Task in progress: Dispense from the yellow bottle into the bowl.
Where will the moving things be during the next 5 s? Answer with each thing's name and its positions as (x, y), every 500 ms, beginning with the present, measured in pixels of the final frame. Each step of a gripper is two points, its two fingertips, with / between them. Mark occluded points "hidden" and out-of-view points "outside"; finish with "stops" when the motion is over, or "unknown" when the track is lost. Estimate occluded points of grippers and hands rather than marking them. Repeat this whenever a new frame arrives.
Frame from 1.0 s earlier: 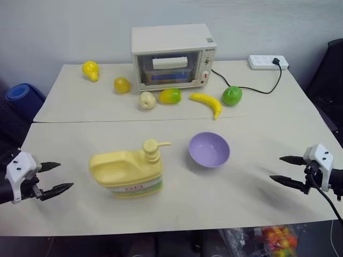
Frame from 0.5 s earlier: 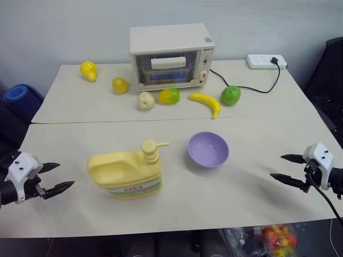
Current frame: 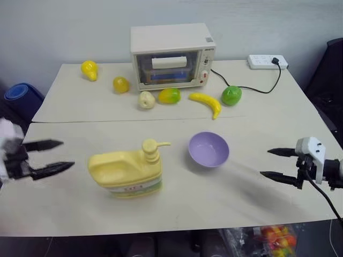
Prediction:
purple bowl: (208, 150) (208, 149) (206, 148) (210, 146) (209, 146) (205, 146) (194, 143) (182, 139) (178, 137) stops
left gripper: (64, 142)/(75, 163) (91, 132)/(90, 165) (127, 130)/(116, 174) (130, 122)/(120, 167) (136, 108)/(127, 152) (145, 105)/(138, 144) (148, 117)/(143, 141) (151, 129)/(149, 138) (153, 135)/(152, 138) stops
right gripper: (267, 151)/(260, 172) (236, 151)/(233, 172) (204, 157)/(205, 176) (204, 161)/(204, 167) (205, 160)/(203, 165) (204, 163)/(203, 168) (195, 161)/(194, 166) (186, 158)/(186, 164) (182, 157)/(182, 164) (183, 156)/(184, 163) (184, 156)/(185, 163)

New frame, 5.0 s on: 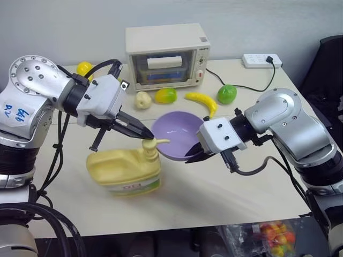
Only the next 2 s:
purple bowl: (178, 135) (179, 137) (180, 139) (209, 139) (228, 140)
left gripper: (154, 136)/(153, 139) (149, 118)/(144, 128) (144, 100)/(136, 117) (98, 113)/(94, 142) (71, 122)/(69, 159)
right gripper: (184, 156)/(185, 163) (185, 157)/(185, 164) (186, 158)/(186, 165) (207, 155)/(206, 161) (221, 153)/(218, 159)

